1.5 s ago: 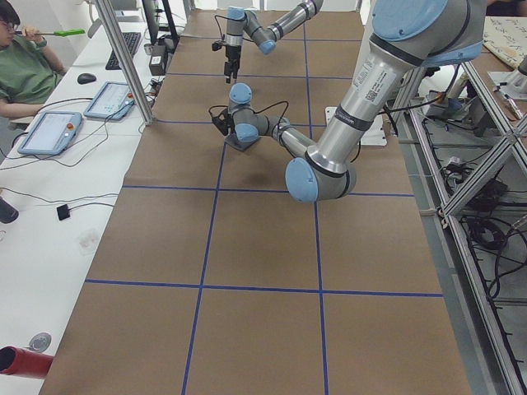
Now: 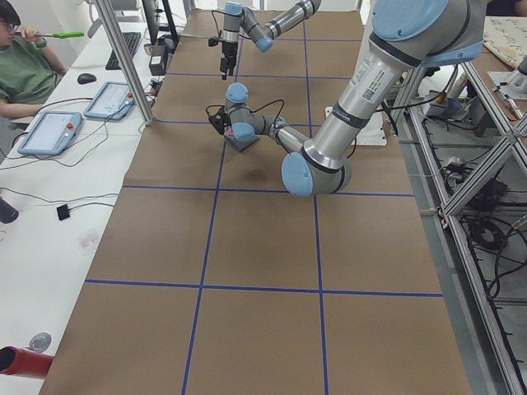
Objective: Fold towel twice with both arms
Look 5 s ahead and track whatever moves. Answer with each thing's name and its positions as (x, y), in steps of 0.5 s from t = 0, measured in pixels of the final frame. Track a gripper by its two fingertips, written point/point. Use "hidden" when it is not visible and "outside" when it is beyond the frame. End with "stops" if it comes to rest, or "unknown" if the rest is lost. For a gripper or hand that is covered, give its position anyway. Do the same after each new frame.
robot's left gripper: (236, 136)/(224, 122) (229, 136)/(218, 122) (221, 139)/(210, 125) (214, 137)/(204, 122) (186, 149)/(181, 133) (161, 158)/(161, 143) (149, 184)/(159, 168) (151, 222)/(167, 201) (175, 263)/(190, 238) (205, 280)/(217, 253) (240, 268)/(245, 239)
robot's right gripper: (225, 79)/(231, 75) (223, 76)/(229, 72) (221, 74)/(228, 71) (219, 70)/(225, 66) (216, 55)/(220, 48) (219, 33)/(218, 22) (226, 10)/(224, 1) outside outside outside (265, 0)/outside

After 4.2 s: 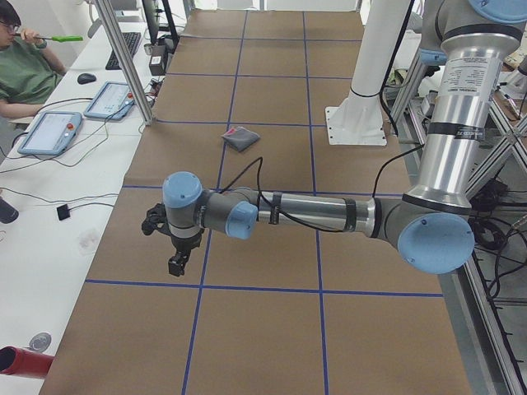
stick with green handle: (45, 38) (45, 38) (45, 38) (44, 39) (44, 39) (44, 39) (44, 39) (41, 34) (38, 31) (33, 31) (28, 31)
robot's left gripper: (186, 275)/(200, 250) (219, 275)/(228, 247) (244, 270)/(249, 241) (246, 275)/(250, 246) (238, 282)/(242, 252) stops

